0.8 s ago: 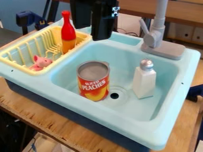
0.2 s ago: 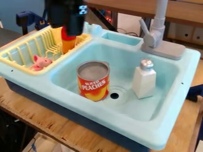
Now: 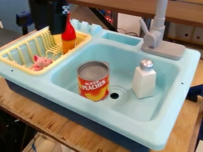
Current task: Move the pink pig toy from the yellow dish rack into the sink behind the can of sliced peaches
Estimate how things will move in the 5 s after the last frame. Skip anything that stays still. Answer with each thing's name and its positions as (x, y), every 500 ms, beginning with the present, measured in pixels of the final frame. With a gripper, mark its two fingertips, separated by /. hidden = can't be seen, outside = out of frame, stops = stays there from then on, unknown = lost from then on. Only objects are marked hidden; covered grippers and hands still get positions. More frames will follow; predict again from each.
pink pig toy: (41, 64) (41, 64) (41, 64) (40, 64) (49, 59) (70, 45) (92, 32) (101, 42) (103, 49) (106, 59) (107, 67)
black robot gripper: (42, 28)/(58, 34) (26, 39)/(44, 46) (20, 50)/(39, 57) (28, 61)/(44, 64) (41, 62)/(55, 63) (62, 48)/(75, 50) (84, 34)/(95, 36) (93, 45)/(103, 46) (96, 52)/(106, 54) (94, 52)/(109, 56) (85, 40)/(105, 47)

